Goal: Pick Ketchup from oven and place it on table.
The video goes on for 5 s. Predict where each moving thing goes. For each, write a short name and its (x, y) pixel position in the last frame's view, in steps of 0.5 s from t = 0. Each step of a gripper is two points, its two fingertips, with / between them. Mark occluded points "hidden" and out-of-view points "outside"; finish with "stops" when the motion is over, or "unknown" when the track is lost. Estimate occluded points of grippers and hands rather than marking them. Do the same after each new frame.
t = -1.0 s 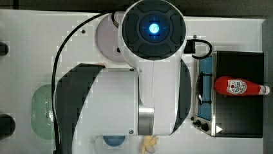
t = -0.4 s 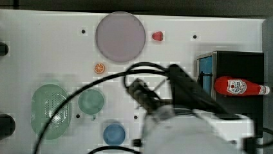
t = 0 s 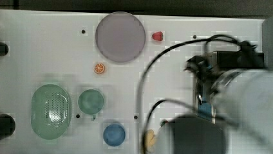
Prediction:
red ketchup bottle: hidden (241, 87) (241, 87) (241, 87) (242, 87) (245, 87) (236, 75) (205, 46) hidden hidden (148, 81)
gripper: (211, 98)/(193, 70) (246, 100)/(238, 75) (255, 98)/(251, 74) (246, 98)/(245, 76) (238, 92)/(237, 77) (244, 98)/(242, 82) (251, 81)/(242, 63) (187, 56)/(169, 44) (140, 74)/(125, 69) (141, 87)/(128, 81) (153, 93)/(141, 86)

